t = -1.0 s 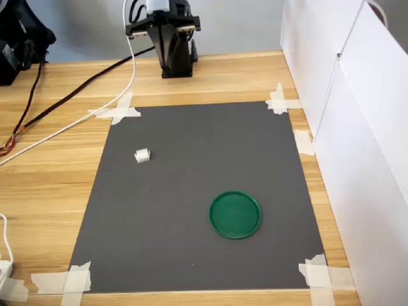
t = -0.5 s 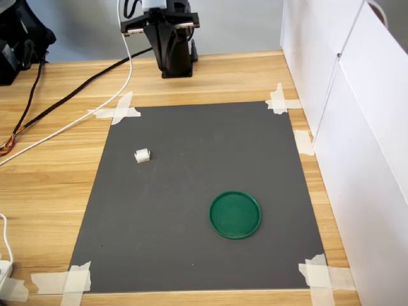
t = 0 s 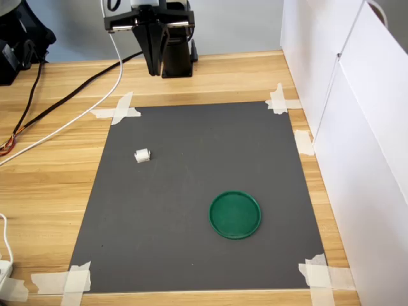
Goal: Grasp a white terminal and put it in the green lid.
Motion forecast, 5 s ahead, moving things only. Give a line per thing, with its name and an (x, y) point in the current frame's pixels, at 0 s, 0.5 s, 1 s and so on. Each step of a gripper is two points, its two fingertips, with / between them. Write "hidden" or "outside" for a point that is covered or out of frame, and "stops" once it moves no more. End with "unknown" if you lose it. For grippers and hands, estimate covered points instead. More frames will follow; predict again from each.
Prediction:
gripper: (156, 75)/(156, 75) (158, 92)/(158, 92) (159, 95)/(159, 95) (154, 101)/(153, 101) (164, 101)/(133, 122) (147, 98)/(113, 123) (143, 115)/(115, 137) (148, 128)/(122, 151) (158, 134)/(131, 157) (156, 139)/(128, 161) (159, 142)/(132, 165)

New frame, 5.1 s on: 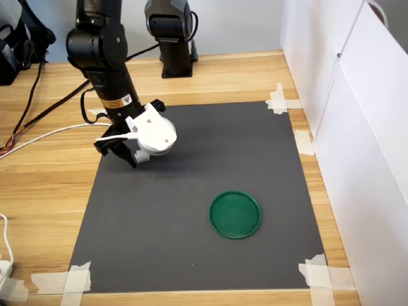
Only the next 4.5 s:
white terminal: (142, 156) (142, 156) (145, 153) (147, 139) (187, 168) (228, 197) (234, 208) stops
gripper: (159, 142)/(133, 165) (158, 143)/(135, 162) (154, 146)/(140, 157) (155, 132)/(141, 144) (224, 150)/(210, 166) (240, 189)/(229, 205) (243, 191)/(226, 218) (218, 154)/(206, 162) (179, 88)/(179, 88) (171, 80)/(171, 80)

